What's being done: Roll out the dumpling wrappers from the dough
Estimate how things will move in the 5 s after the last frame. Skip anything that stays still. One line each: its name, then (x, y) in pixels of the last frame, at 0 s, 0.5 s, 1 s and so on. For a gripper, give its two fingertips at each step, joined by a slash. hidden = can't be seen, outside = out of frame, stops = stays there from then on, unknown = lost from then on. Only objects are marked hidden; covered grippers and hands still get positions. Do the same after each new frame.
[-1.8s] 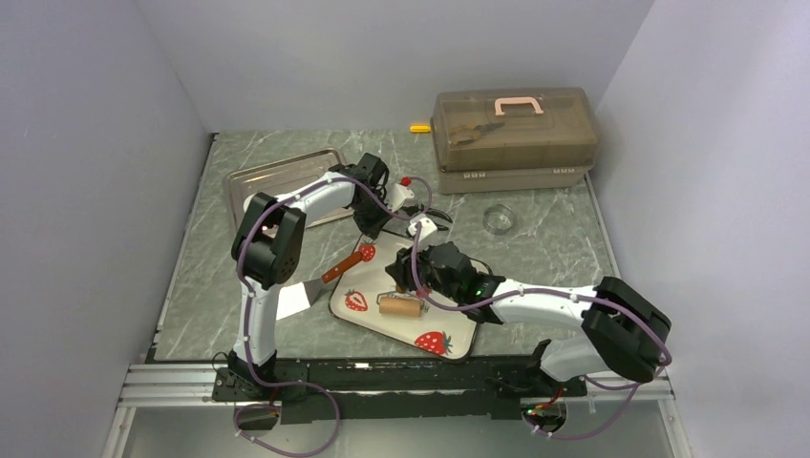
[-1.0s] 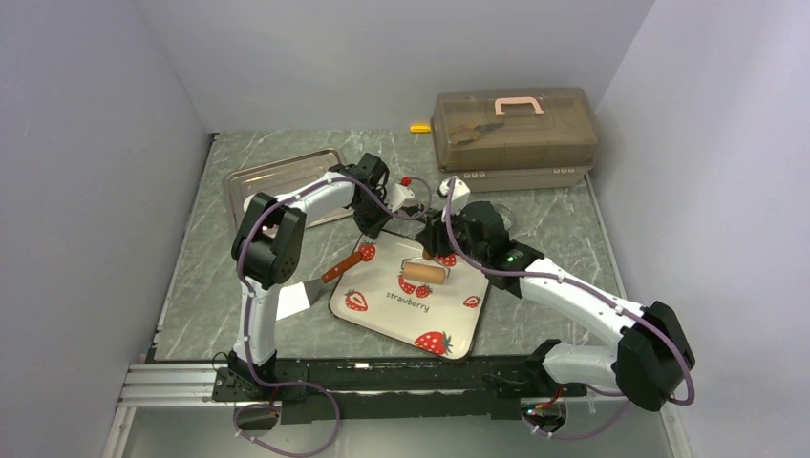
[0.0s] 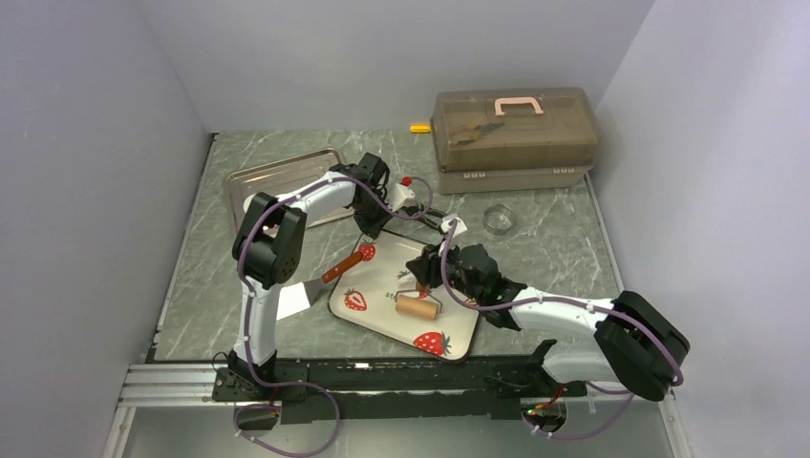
wooden dough roller: (419, 299) (418, 279) (413, 265) (410, 263) (411, 263) (400, 256) (400, 262) (401, 265) (398, 273) stops
robot's right gripper: (408, 264)/(417, 259) (410, 267)/(418, 261) (399, 228)/(408, 225) (401, 238)/(410, 234) (399, 244)/(409, 239) (387, 228)/(396, 220) (387, 252)/(395, 244) (390, 255)/(398, 248) (383, 256)/(390, 248) (380, 258)/(388, 251) (376, 258)/(384, 252)

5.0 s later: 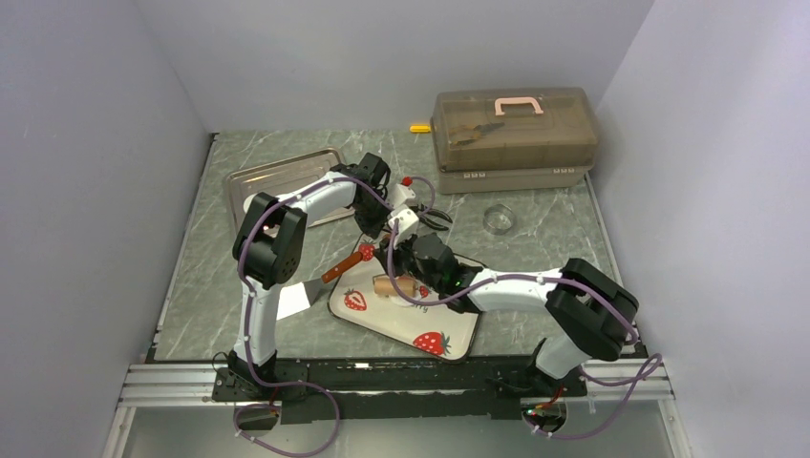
wooden dough roller: (394, 276) (394, 279) (397, 284) (403, 286) (416, 263) (413, 285) (433, 267) (431, 274) (426, 290) (424, 279) (429, 258)
white dough piece: (401, 295) (400, 295) (403, 297) (410, 299) (424, 284) (423, 302) (436, 288) (435, 293) (429, 302) (427, 296) (431, 282)
robot's right gripper: (376, 258)/(384, 252) (381, 263)/(389, 258) (380, 270)/(388, 266) (386, 270)/(394, 264) (398, 242)/(406, 236) (393, 273)/(400, 267) (423, 238)/(433, 236) (419, 254)/(428, 252) (411, 269)/(420, 266) (396, 261)/(404, 256) (412, 233)/(419, 233)

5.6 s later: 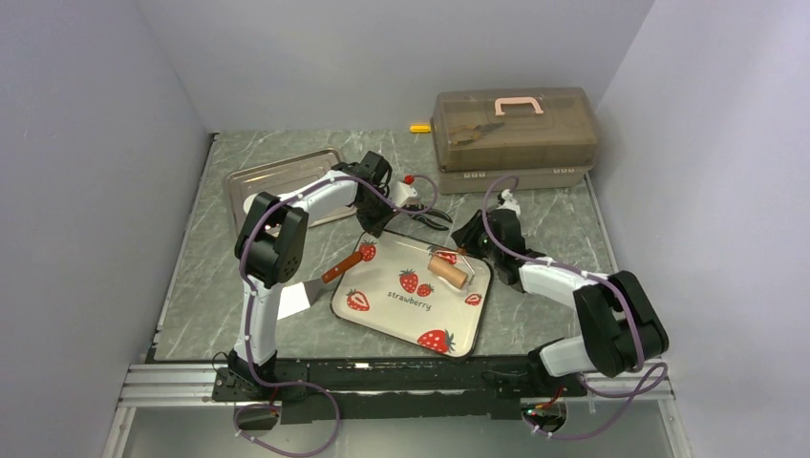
wooden dough roller: (456, 261) (477, 262) (421, 269) (417, 278) (422, 279) (423, 281) (414, 276) (406, 270) (421, 256) (425, 260) (428, 260)
metal spatula with wooden handle: (314, 286) (314, 286) (314, 286) (314, 286) (314, 286) (313, 286) (321, 268) (336, 246) (363, 250) (389, 242) (401, 222)
white dough piece: (452, 278) (473, 282) (427, 288) (426, 298) (432, 297) (433, 299) (425, 293) (416, 286) (426, 273) (430, 279) (433, 280)
robot's left gripper: (379, 237)/(379, 237) (379, 237)/(379, 237) (380, 237)/(380, 237) (381, 223)/(385, 230) (364, 227)/(367, 253) (343, 243)/(351, 271) (352, 253)/(354, 260) (376, 203)/(378, 211) (394, 200)/(395, 207) (406, 171)/(407, 177) (411, 146)/(412, 151)
robot's right gripper: (454, 234)/(461, 237) (478, 235)/(486, 239) (403, 248)/(410, 244) (393, 264)/(399, 258) (396, 265)/(401, 259) (398, 268)/(403, 261) (398, 270)/(403, 263) (379, 266)/(379, 255) (396, 253)/(395, 243) (401, 259)/(399, 247) (407, 261)/(401, 250)

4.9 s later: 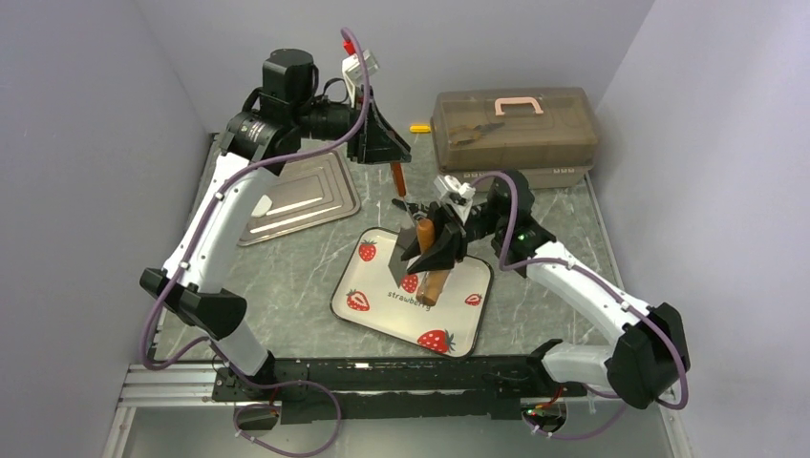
wooden dough roller: (429, 264) (424, 248) (436, 229) (458, 206) (463, 207) (449, 207) (425, 210) (424, 219) (428, 222) (441, 222) (442, 224)
metal spatula with wooden handle: (402, 228) (395, 202) (382, 215) (360, 213) (351, 217) (359, 216) (382, 204) (398, 187) (417, 184) (427, 178) (422, 188)
white dough piece: (434, 285) (430, 267) (439, 251) (469, 231) (466, 234) (446, 232) (421, 229) (418, 237) (418, 240) (423, 238) (428, 240)
robot's left gripper: (410, 151)/(411, 157) (411, 123)/(412, 130) (404, 141)/(406, 146) (387, 148)/(391, 155) (370, 178)/(375, 184) (381, 151)/(385, 158) (408, 145)/(412, 153) (418, 105)/(421, 114) (441, 125)/(442, 133) (450, 112)/(450, 122) (456, 138)/(456, 147)
robot's right gripper: (407, 270)/(402, 259) (403, 248)/(396, 238) (413, 234)/(407, 224) (431, 203)/(427, 196) (443, 180)/(448, 174) (448, 178)/(456, 183) (443, 189)/(449, 198) (452, 205)/(456, 215) (455, 203)/(457, 214) (467, 202)/(468, 213) (469, 205)/(469, 216)

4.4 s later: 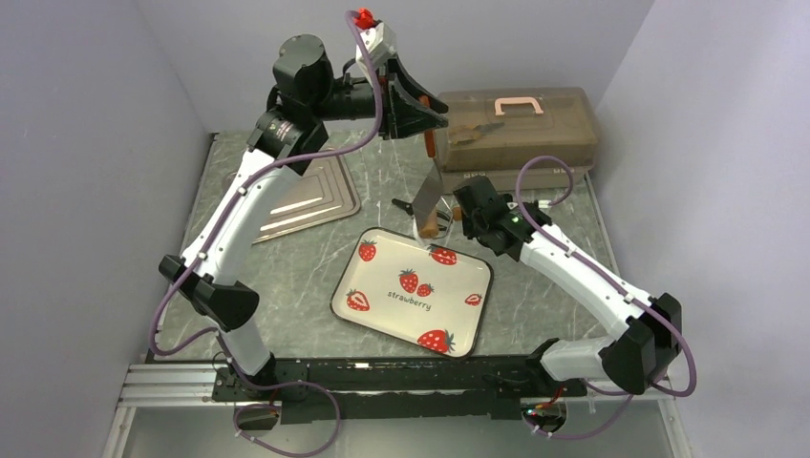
wooden dough roller: (440, 221) (442, 224) (444, 233) (436, 249) (422, 252) (414, 255) (414, 260) (405, 262) (392, 267) (391, 273) (393, 275)
metal spatula with wooden handle: (428, 177) (422, 187) (403, 193) (356, 206) (316, 246) (304, 271) stops
white dough piece: (423, 238) (427, 240) (436, 249) (438, 270) (428, 275) (421, 275) (423, 279) (416, 280) (401, 284) (400, 290) (402, 292)
robot's left gripper: (447, 111)/(448, 121) (457, 134)/(457, 144) (435, 140)/(437, 149) (390, 146)/(393, 154) (355, 217)/(359, 224) (356, 235)/(359, 242) (361, 234)/(365, 244) (377, 184)/(375, 217) (364, 205)/(361, 241) (386, 222)/(379, 256) (393, 235)/(383, 267)
robot's right gripper: (467, 202)/(468, 213) (469, 205)/(469, 217) (468, 206)/(471, 216) (431, 221)/(440, 221) (397, 235)/(403, 229) (392, 242)/(398, 235) (392, 246)/(398, 238) (382, 256)/(385, 247) (364, 260)/(367, 251) (367, 270)/(371, 255) (370, 268)/(372, 259)

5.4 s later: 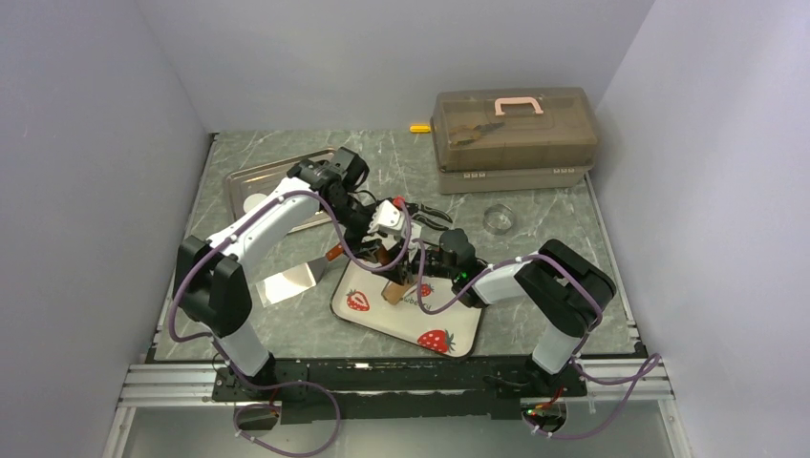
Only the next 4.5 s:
wooden dough roller: (394, 276) (394, 276) (394, 276) (393, 276) (389, 275) (389, 277) (387, 278) (387, 278) (385, 276) (377, 267)
metal spatula with wooden handle: (306, 271) (306, 271) (306, 271) (306, 271) (306, 271) (306, 271) (306, 271) (306, 271) (318, 257) (378, 201)
white dough piece: (402, 292) (402, 292) (402, 292) (402, 292) (396, 287) (394, 285) (392, 286) (392, 286) (391, 284) (383, 273)
robot's left gripper: (387, 238)/(379, 262) (391, 249)/(386, 263) (389, 251)/(385, 263) (386, 253)/(383, 261) (376, 254)/(375, 262) (372, 257)/(372, 266) (371, 259)/(371, 268) (371, 259)/(371, 268) (370, 259)/(370, 267) (366, 245)/(367, 254)
robot's right gripper: (371, 270)/(373, 261) (371, 269)/(373, 259) (371, 268)/(373, 259) (371, 268)/(378, 246) (388, 251)/(399, 222) (372, 201)/(394, 204) (346, 232)/(364, 238) (342, 235)/(355, 240) (347, 236)/(349, 237) (407, 177)/(410, 177)

